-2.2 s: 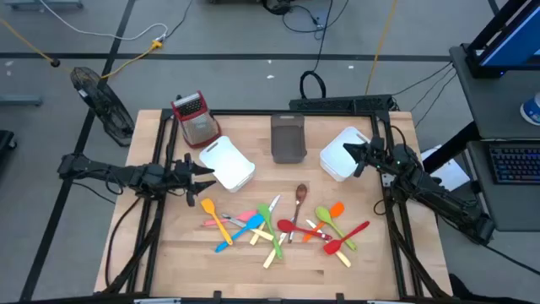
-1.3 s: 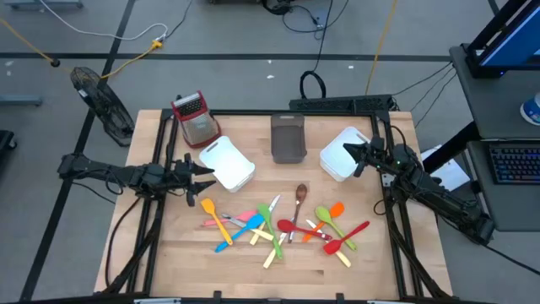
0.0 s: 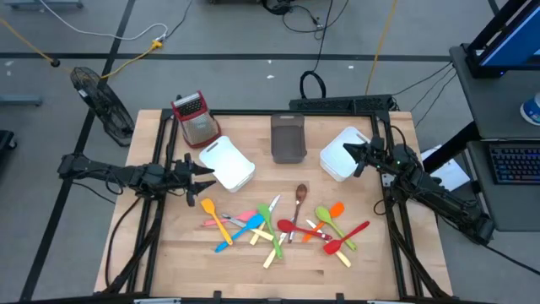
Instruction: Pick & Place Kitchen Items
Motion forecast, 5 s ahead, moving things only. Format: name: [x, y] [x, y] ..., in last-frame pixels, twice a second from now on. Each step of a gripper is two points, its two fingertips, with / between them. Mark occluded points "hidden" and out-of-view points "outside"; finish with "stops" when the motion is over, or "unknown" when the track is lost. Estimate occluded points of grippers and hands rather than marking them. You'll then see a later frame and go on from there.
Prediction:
robot's right gripper: [343, 146]/[343, 146] [343, 146]/[343, 146] [343, 146]/[343, 146] [343, 146]/[343, 146] [343, 145]/[343, 145] [343, 146]/[343, 146] [341, 149]/[342, 149] [342, 152]/[341, 152] [338, 160]/[337, 159] [328, 174]/[328, 174] [326, 199]/[326, 199]

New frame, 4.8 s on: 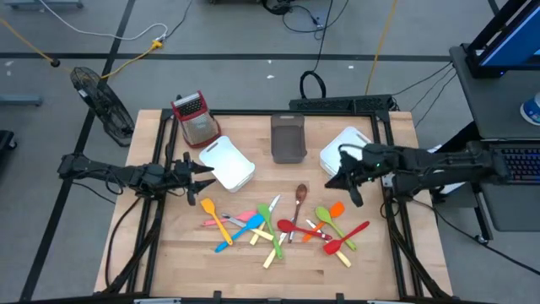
robot's right gripper: [325, 188]/[325, 188] [332, 211]/[332, 211] [341, 220]/[341, 220] [343, 219]/[341, 214] [353, 236]/[348, 228] [355, 238]/[350, 230] [355, 235]/[351, 227] [357, 233]/[353, 225] [357, 232]/[354, 226] [356, 229]/[355, 228] [356, 231]/[356, 230]

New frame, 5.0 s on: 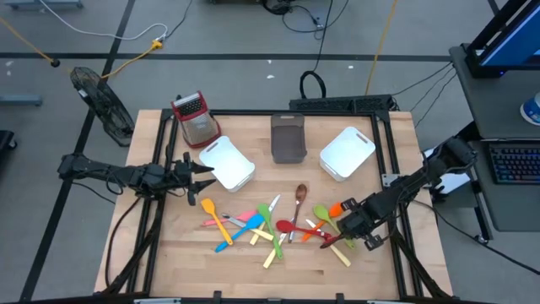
red spatula: [343, 234] [345, 236] [336, 230] [318, 218] [301, 206] [297, 170] [292, 149] [285, 139] [286, 137] stops
robot's right gripper: [356, 231]/[356, 230] [359, 236]/[358, 235] [351, 241]/[350, 240] [333, 242]/[332, 241] [307, 219]/[307, 218] [293, 175]/[293, 176] [291, 161]/[291, 162] [283, 147]/[284, 148] [283, 149]/[284, 150] [284, 146]/[285, 147] [286, 139]/[286, 141]

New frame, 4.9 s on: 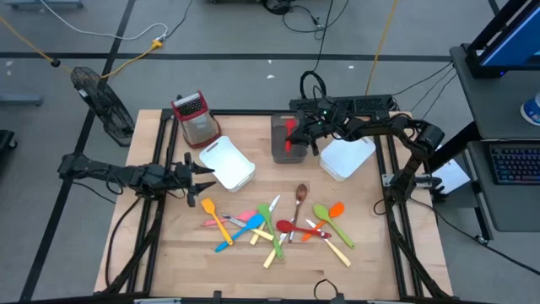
red spatula: [289, 135] [289, 135] [289, 136] [289, 141] [287, 143] stops
robot's right gripper: [285, 140]/[286, 141] [286, 140]/[286, 142] [286, 139]/[287, 143] [286, 141]/[289, 146] [286, 144]/[288, 149] [286, 142]/[289, 147] [284, 136]/[285, 141] [287, 150]/[288, 154] [304, 184]/[307, 186] [322, 204]/[325, 204] [333, 209]/[335, 206]

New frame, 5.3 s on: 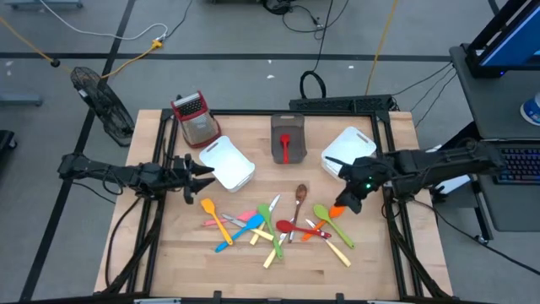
robot's left gripper: [215, 170]/[216, 179] [214, 171]/[214, 182] [220, 172]/[220, 183] [240, 182]/[240, 194] [252, 194]/[253, 204] [250, 204]/[252, 215] [243, 219]/[246, 230] [231, 223]/[236, 232] [222, 227]/[232, 228] [217, 227]/[228, 227] [214, 226]/[225, 225]
robot's right gripper: [335, 205]/[337, 201] [334, 196]/[334, 191] [338, 193]/[337, 189] [345, 186]/[343, 181] stops

